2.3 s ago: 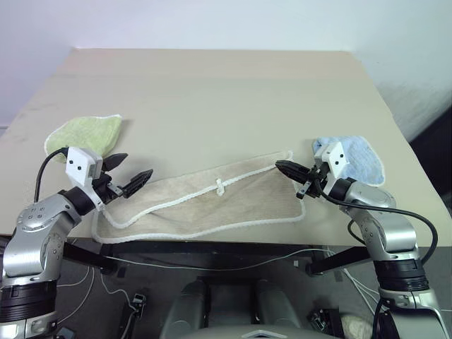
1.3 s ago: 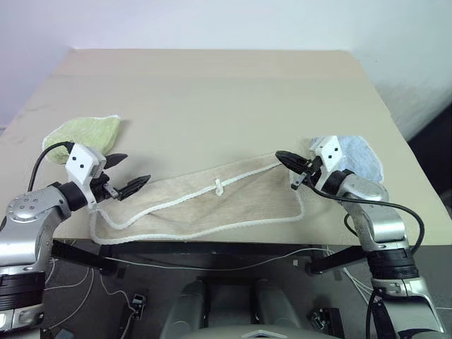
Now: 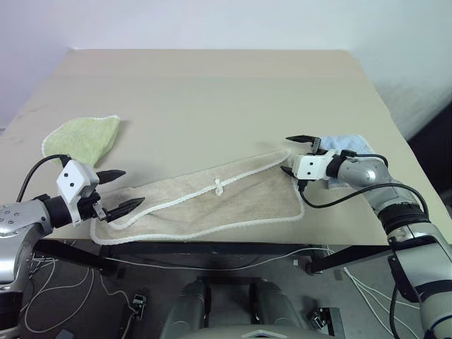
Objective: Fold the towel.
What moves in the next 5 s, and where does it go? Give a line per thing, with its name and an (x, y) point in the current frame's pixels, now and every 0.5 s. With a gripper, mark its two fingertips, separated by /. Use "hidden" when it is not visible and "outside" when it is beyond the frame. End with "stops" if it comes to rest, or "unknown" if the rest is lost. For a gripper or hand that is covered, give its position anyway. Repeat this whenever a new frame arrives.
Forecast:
beige towel with white trim: (210, 201) (208, 201) (206, 201) (205, 201) (205, 201) (205, 201) (205, 201) (203, 200) (199, 196) (204, 175) (210, 117)
left gripper: (126, 172)/(145, 198) (120, 184)/(130, 214) (111, 197)/(112, 233) (114, 210)/(102, 231) (120, 214)/(111, 233) (121, 215)/(118, 236) (121, 218)/(119, 228) (123, 201)/(123, 205) (124, 168)/(125, 173) (117, 137)/(117, 141) (100, 89)/(101, 91)
right gripper: (286, 138)/(280, 167) (281, 146)/(279, 163) (277, 151)/(277, 158) (276, 154)/(277, 158) (276, 154)/(277, 159) (275, 155)/(277, 159) (275, 155)/(277, 160) (276, 155)/(277, 160) (276, 155)/(278, 160) (290, 127)/(291, 131) (318, 69)/(319, 75)

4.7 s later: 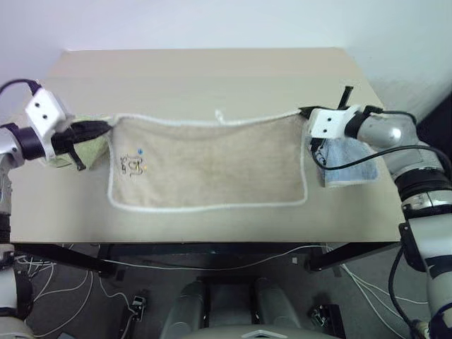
beige towel with white trim: (208, 162) (211, 87) (212, 150) (212, 174) (210, 169) (208, 164) (207, 162) stops
left gripper: (112, 125)/(112, 128) (93, 64)/(93, 67) (104, 164)/(104, 167) (98, 195)/(99, 199) (108, 175)/(110, 179) (119, 156)/(121, 159) (110, 146)/(122, 156) (105, 134)/(128, 157) (146, 136)/(163, 163) (174, 151)/(186, 180) (180, 157)/(191, 186)
right gripper: (299, 108)/(299, 112) (331, 44)/(331, 49) (316, 160)/(316, 164) (320, 201)/(319, 205) (307, 173)/(307, 177) (295, 146)/(295, 150) (295, 125)/(292, 141) (299, 113)/(291, 139) (288, 150)/(285, 149) (286, 176)/(282, 167) (286, 177)/(278, 157)

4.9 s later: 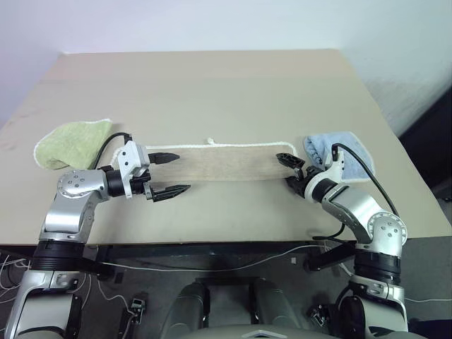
beige towel with white trim: (203, 162) (206, 162) (246, 153) (233, 157) (220, 162) (236, 158) (242, 157) (224, 159) (211, 161) stops
left gripper: (180, 157)/(191, 186) (178, 157)/(190, 185) (182, 157)/(197, 183) (182, 158)/(198, 184) (183, 159)/(200, 184) (187, 159)/(203, 185) (192, 159)/(208, 185) stops
right gripper: (285, 179)/(276, 155) (288, 170)/(285, 163) (322, 136)/(320, 132) (284, 143)/(282, 141) (246, 149)/(244, 150) (295, 136)/(293, 133) (310, 136)/(308, 132) (266, 130)/(264, 127) (224, 158)/(222, 156) (215, 162)/(213, 160) (275, 131)/(266, 139)

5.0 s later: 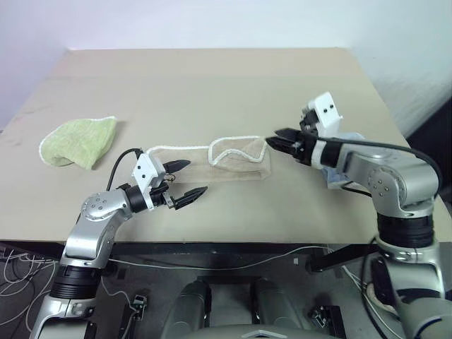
beige towel with white trim: (210, 161) (209, 161) (208, 161) (208, 160) (207, 160) (208, 160) (213, 160) (212, 160) (177, 156) (192, 157) (201, 160)
left gripper: (191, 162)/(208, 187) (173, 161)/(192, 184) (160, 160)/(181, 182) (155, 171)/(178, 190) (142, 179)/(167, 191) (140, 181)/(148, 178) (151, 176)/(158, 160) (152, 168)/(156, 160) (114, 151)/(116, 146) (183, 150)/(185, 150) (219, 167)/(221, 169)
right gripper: (275, 131)/(266, 139) (261, 143)/(256, 147) (247, 147)/(245, 148) (229, 150)/(227, 152) (221, 155)/(219, 156) (234, 132)/(232, 134) (238, 127)/(237, 129) (244, 135)/(243, 137) (253, 149)/(252, 152) (258, 157)/(257, 159) (261, 159)/(260, 161)

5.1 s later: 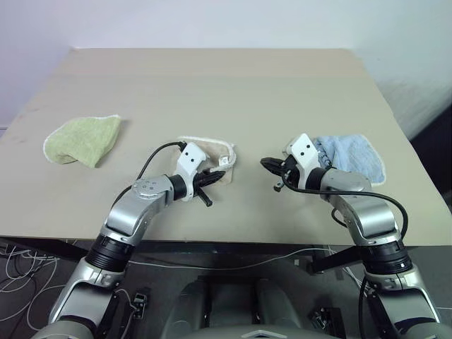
beige towel with white trim: (201, 160) (201, 161) (201, 161) (200, 161) (200, 161) (198, 161) (191, 162) (187, 162) (191, 160) (311, 83) (364, 143)
left gripper: (223, 171)/(225, 173) (210, 166)/(212, 168) (197, 161)/(198, 163) (183, 157)/(185, 159) (153, 146)/(155, 148) (149, 145)/(152, 148) (152, 156)/(153, 158) (151, 158)/(153, 160) (155, 158)/(156, 160) (176, 162)/(177, 164) (198, 163)/(200, 165)
right gripper: (261, 160)/(261, 162) (243, 162)/(242, 164) (224, 165)/(223, 167) (214, 165)/(214, 167) (231, 155)/(229, 156) (227, 161)/(222, 157) (217, 171)/(203, 160) (208, 169)/(196, 159) (208, 163)/(205, 160) (320, 90)/(318, 86) (366, 157)/(365, 151)

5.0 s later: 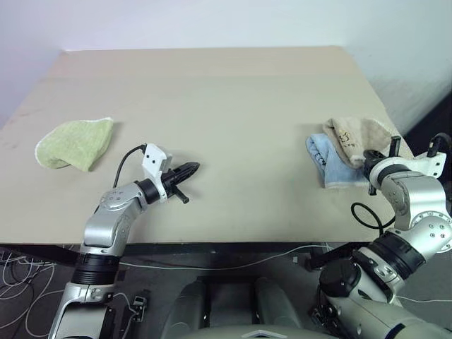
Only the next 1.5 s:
left gripper: (198, 163)/(200, 165) (203, 165)/(204, 167) (202, 166)/(203, 168) (177, 160)/(178, 162)
right gripper: (366, 157)/(365, 151) (364, 165)/(367, 144) (408, 155)/(413, 131) (317, 126)/(287, 133)

